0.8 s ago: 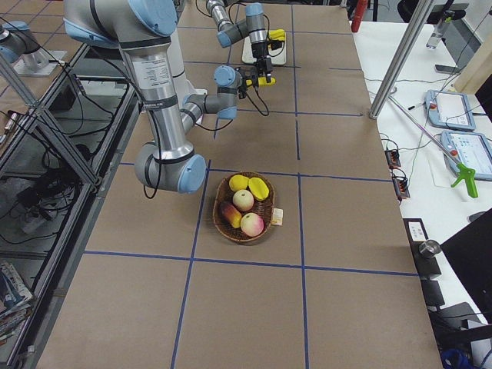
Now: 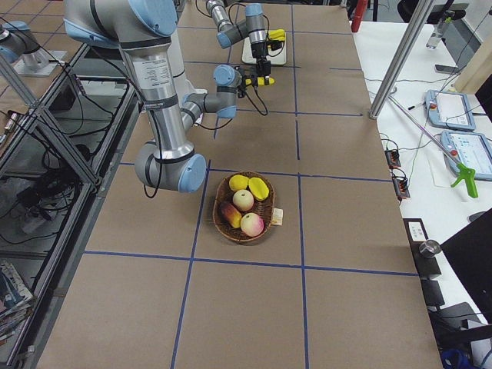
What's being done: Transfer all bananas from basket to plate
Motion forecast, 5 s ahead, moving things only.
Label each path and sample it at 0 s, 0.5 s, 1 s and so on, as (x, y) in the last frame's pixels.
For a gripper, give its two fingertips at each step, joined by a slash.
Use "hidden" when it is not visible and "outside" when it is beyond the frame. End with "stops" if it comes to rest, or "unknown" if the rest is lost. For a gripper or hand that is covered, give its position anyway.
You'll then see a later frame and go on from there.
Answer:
yellow banana: (261, 81) (265, 79) (269, 77) (273, 75) (272, 63) (271, 50) (270, 42) (271, 43) (271, 45) (270, 47) (270, 49)
robot's left gripper: (264, 86)/(267, 86) (264, 86)/(267, 85) (266, 84)/(269, 84) (279, 76)/(282, 77) (283, 57)/(287, 59) (276, 45)/(279, 48) (272, 38)/(275, 42) (275, 34)/(278, 38) (277, 37)/(280, 40) (278, 44)/(282, 46) (277, 40)/(285, 44)
robot's right gripper: (244, 80)/(245, 89) (245, 76)/(247, 94) (247, 78)/(249, 96) (254, 84)/(255, 102) (259, 90)/(258, 108) (258, 101)/(259, 117) (259, 119)/(265, 134) (258, 142)/(268, 158) (258, 157)/(270, 175) stops

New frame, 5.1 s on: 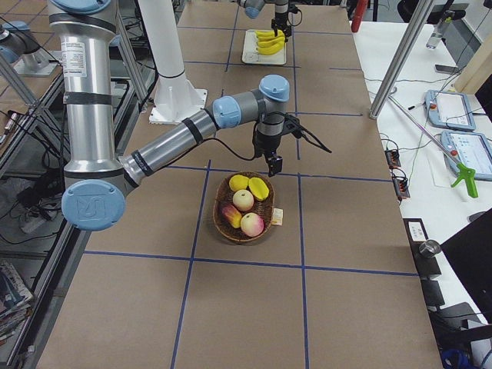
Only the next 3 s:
robot's left gripper: (277, 39)/(285, 43) (280, 22)/(287, 27) (280, 10)/(281, 17) outside/(275, 3) outside outside outside
robot's right gripper: (259, 158)/(270, 176) (256, 171)/(269, 189) (251, 196)/(265, 217) (245, 214)/(258, 237) (237, 222)/(245, 248) (241, 229)/(246, 256) (243, 229)/(247, 256)

